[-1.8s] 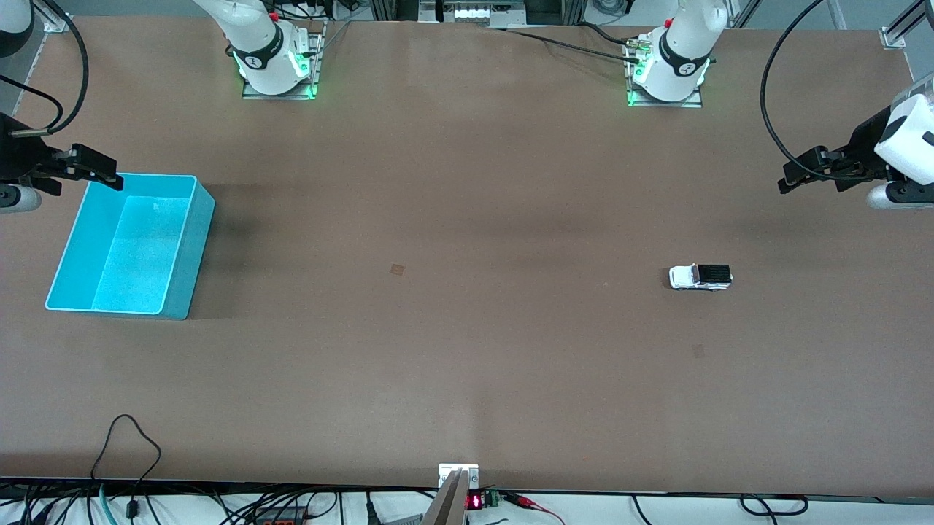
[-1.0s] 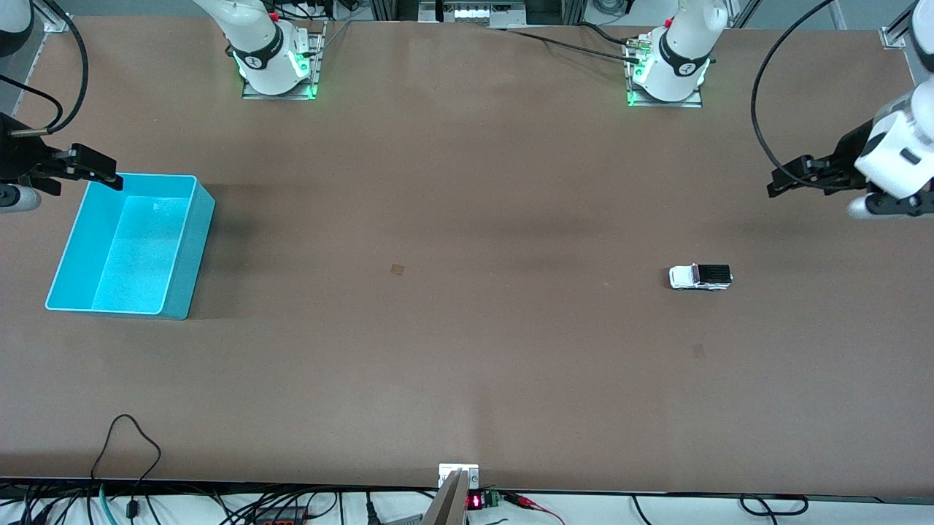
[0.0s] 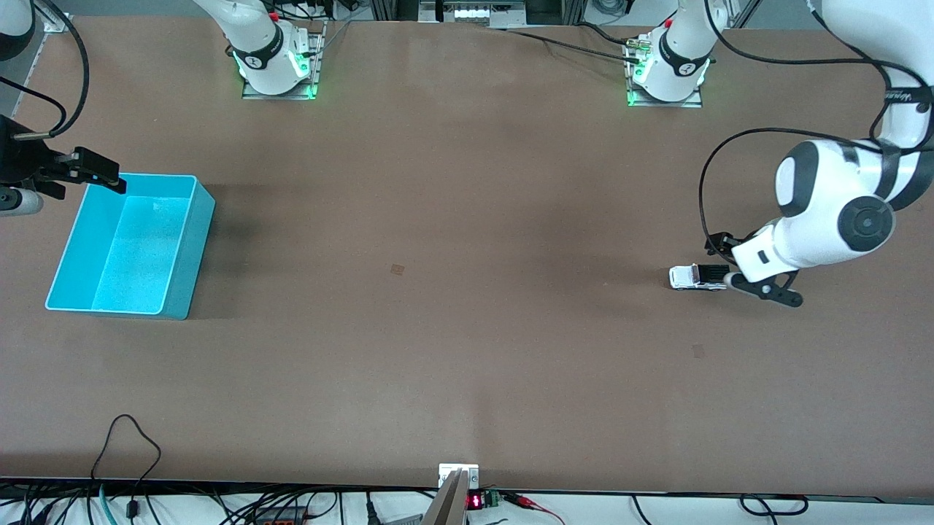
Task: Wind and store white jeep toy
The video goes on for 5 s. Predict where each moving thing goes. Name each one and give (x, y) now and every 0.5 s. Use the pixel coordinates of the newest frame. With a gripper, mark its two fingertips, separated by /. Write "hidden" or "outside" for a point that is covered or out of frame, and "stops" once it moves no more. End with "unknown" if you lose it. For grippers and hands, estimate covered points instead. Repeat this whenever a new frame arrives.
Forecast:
robot's left gripper: (710, 251)/(750, 265) (714, 256)/(741, 289) (717, 258)/(728, 296) (705, 255)/(709, 292) (705, 253)/(710, 290) (705, 257)/(708, 288) (705, 264)/(706, 284) (710, 264)/(712, 283) (710, 264)/(711, 284) (712, 264)/(714, 284) (722, 264)/(724, 284)
robot's right gripper: (66, 194)/(122, 189) (68, 196)/(123, 191) (70, 197)/(125, 192) (74, 199)/(128, 194) (87, 204)/(139, 199) (106, 210)/(156, 204) stops

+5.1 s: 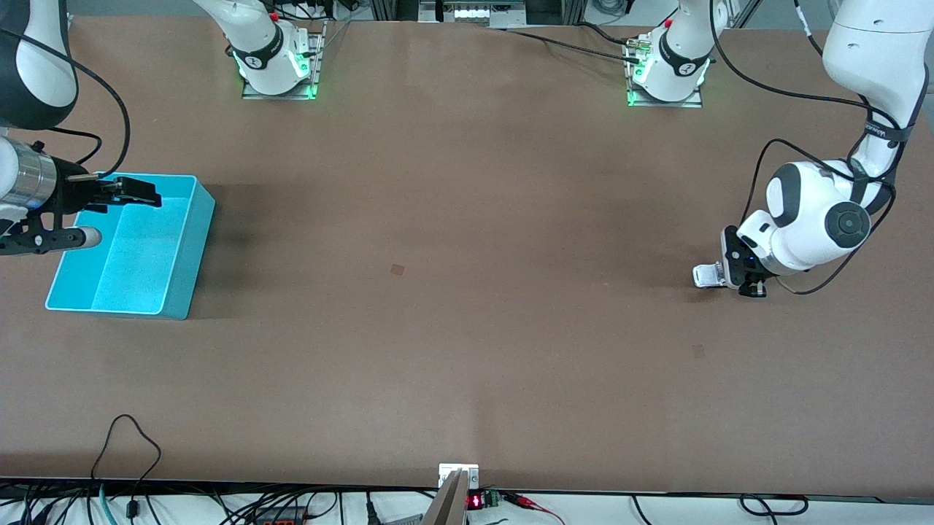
white toy jeep with black roof: (724, 276) (734, 276) (743, 274) (756, 274) (769, 273) (768, 273) (737, 274) (680, 277) (606, 279) (531, 283) (462, 285)
robot's left gripper: (728, 264)/(731, 284) (739, 264)/(742, 284) (747, 264)/(750, 284) (760, 264)/(764, 283) (774, 263)/(777, 283) (768, 260)/(771, 286) (779, 246)/(779, 286) (765, 247)/(763, 287) (737, 249)/(732, 288) (729, 248)/(725, 289) (721, 254)/(737, 296)

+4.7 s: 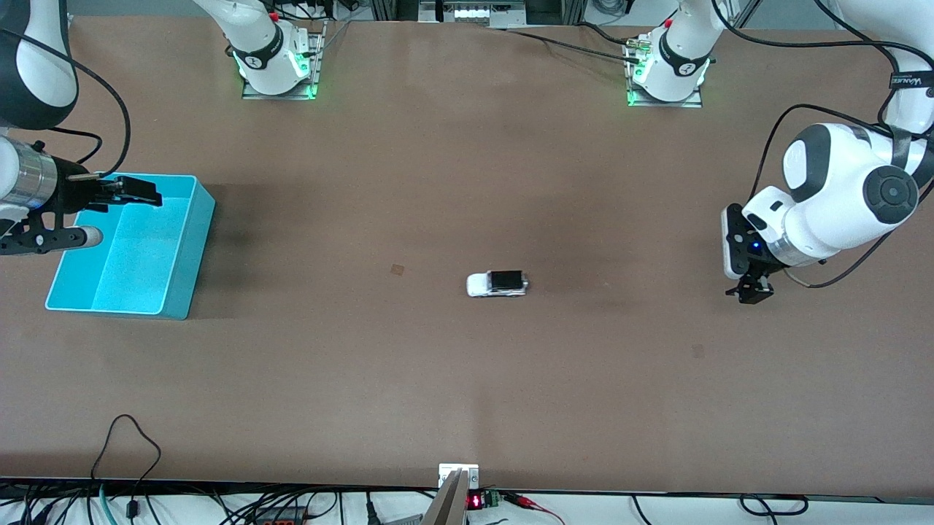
white toy jeep with black roof: (498, 284) (436, 286) (374, 288) (338, 289) stops
robot's left gripper: (726, 249)/(729, 291) (712, 258)/(739, 297) (713, 270)/(757, 296) (754, 265)/(803, 275) (772, 250)/(823, 251) (781, 234)/(833, 234) (781, 231)/(833, 231) (789, 217)/(842, 217) (793, 212)/(847, 211) (789, 204)/(842, 203) (789, 203)/(842, 202)
robot's right gripper: (108, 206)/(158, 200) (112, 207)/(158, 191) (118, 213)/(157, 185) (139, 213)/(170, 178) (168, 216)/(191, 176) (238, 237)/(252, 196) (281, 256)/(290, 218) (306, 279)/(311, 241) (326, 293)/(329, 256) (334, 299)/(336, 262) (338, 300)/(339, 267)

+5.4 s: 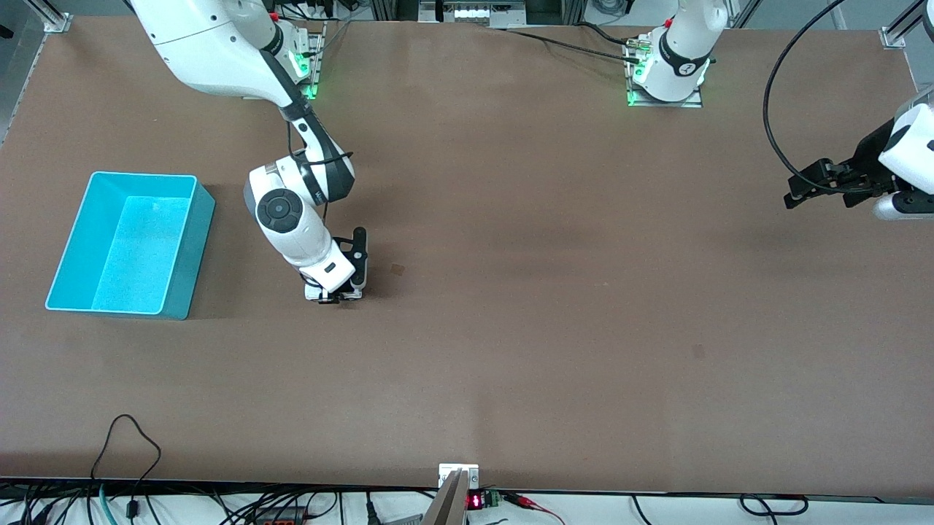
white toy jeep with black roof: (334, 289) (303, 281) (250, 265) (190, 247) (130, 229) (141, 225) (149, 224) (154, 224) stops
robot's right gripper: (338, 297)/(339, 278) (312, 288)/(321, 268) (209, 276)/(230, 260) (143, 250)/(168, 242) (119, 233)/(143, 230) (130, 231)/(153, 231) (138, 228)/(159, 229) (137, 227)/(165, 229) (120, 234)/(161, 234) (86, 233)/(132, 230) (61, 208)/(117, 196)

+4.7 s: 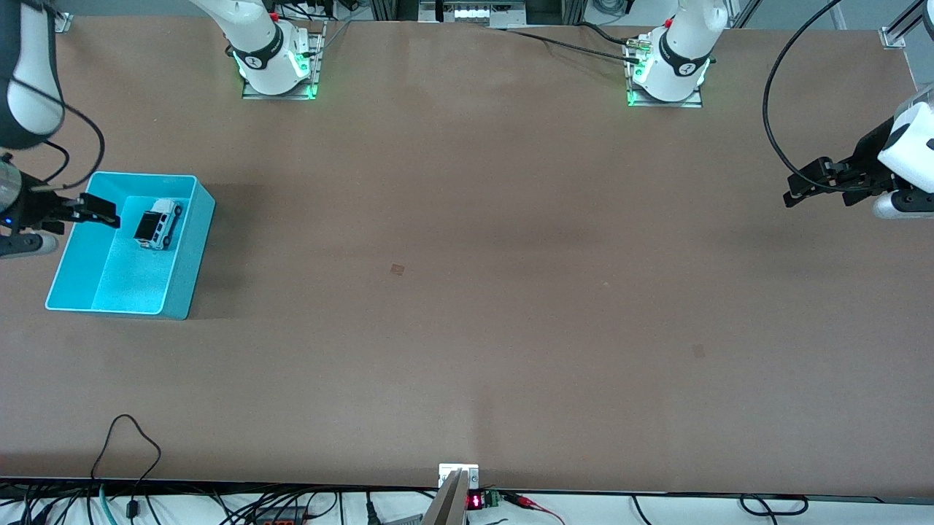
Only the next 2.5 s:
robot's right gripper: (66, 229)/(117, 223) (61, 187)/(118, 173) (87, 180)/(145, 167) (102, 190)/(159, 177) (76, 188)/(134, 178) (75, 186)/(133, 179)

